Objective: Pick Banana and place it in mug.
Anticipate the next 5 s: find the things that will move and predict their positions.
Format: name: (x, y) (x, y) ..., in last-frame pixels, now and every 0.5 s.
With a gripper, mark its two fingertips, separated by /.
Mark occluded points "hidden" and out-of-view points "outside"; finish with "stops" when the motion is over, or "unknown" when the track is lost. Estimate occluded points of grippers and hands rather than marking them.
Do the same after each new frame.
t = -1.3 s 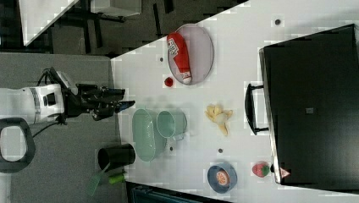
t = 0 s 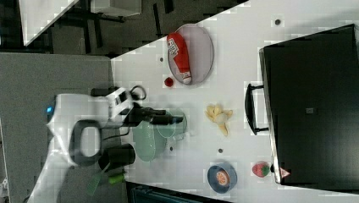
yellow peeled toy banana: (219, 117) (219, 117) (218, 116) (212, 111) (199, 105) (164, 101) (137, 109) (131, 125) (136, 124) (147, 123) (160, 123)
black robot gripper: (183, 119)/(169, 119) (207, 115)/(191, 120) (224, 115)/(208, 123) (222, 116)/(210, 122) (209, 113)/(198, 118) (175, 112)/(165, 115) (147, 121)/(138, 123) (138, 137)/(130, 137) (141, 135)/(133, 135) (147, 133)/(137, 132) (153, 132)/(141, 128)

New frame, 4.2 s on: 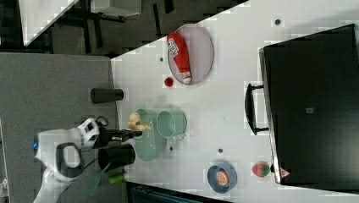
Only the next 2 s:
yellow peeled toy banana: (138, 123) (151, 123) (164, 122) (169, 122) (169, 122)
black robot gripper: (142, 133)/(135, 135) (149, 133)/(139, 130) (155, 132)/(143, 126) (148, 130)/(132, 116) (134, 128)/(114, 105)

